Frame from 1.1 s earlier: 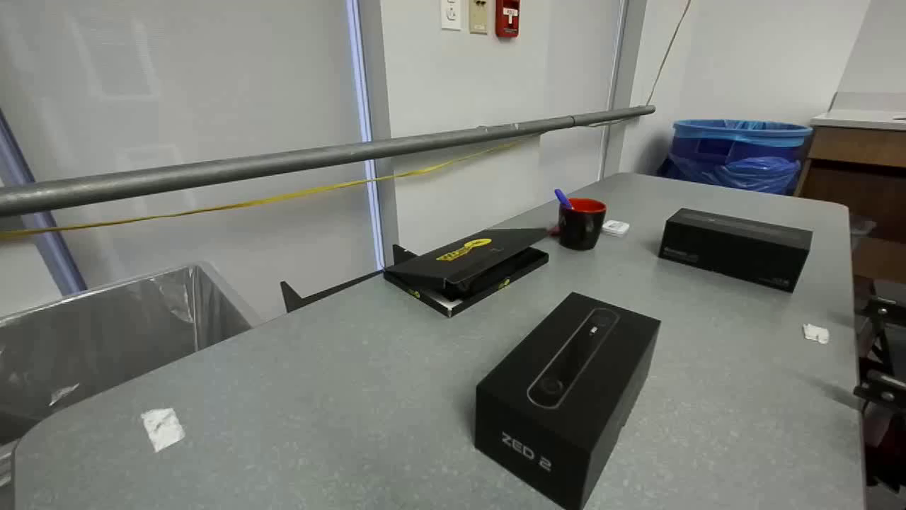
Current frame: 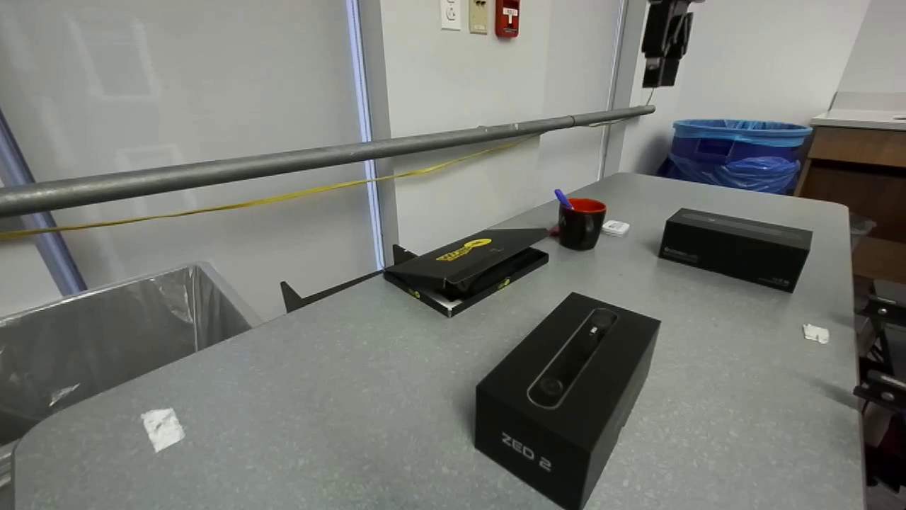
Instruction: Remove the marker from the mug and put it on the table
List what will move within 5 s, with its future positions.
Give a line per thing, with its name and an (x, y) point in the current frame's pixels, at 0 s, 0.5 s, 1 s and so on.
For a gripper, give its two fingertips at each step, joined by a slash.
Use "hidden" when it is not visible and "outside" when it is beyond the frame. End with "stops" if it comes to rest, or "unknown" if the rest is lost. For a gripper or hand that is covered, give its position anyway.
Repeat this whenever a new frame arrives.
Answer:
gripper: (667, 85)/(652, 88) (636, 109)/(619, 113) (626, 123)/(611, 130) (587, 162)/(576, 175) (572, 166)/(560, 179) (572, 173)/(562, 187) (573, 180)/(566, 195) (567, 187)/(562, 202) (562, 194)/(558, 206) (558, 199)/(558, 202) (555, 179)/(554, 182)

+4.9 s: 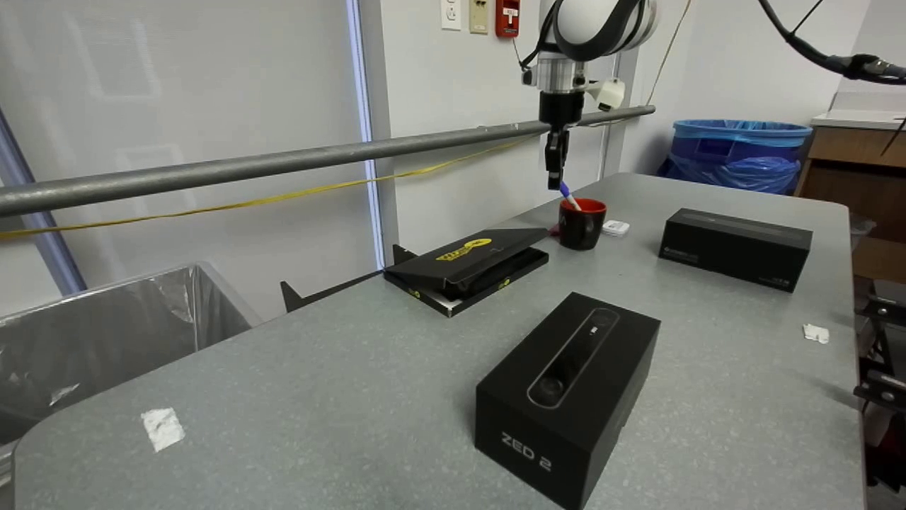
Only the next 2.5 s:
marker with blue cap: (576, 204) (584, 157) (609, 213) (626, 269) (624, 283) (620, 285)
gripper: (556, 187)/(555, 189) (561, 132)/(561, 134) (581, 190)/(582, 193) (594, 270)/(596, 275) (575, 261)/(583, 284) (565, 248)/(575, 280)

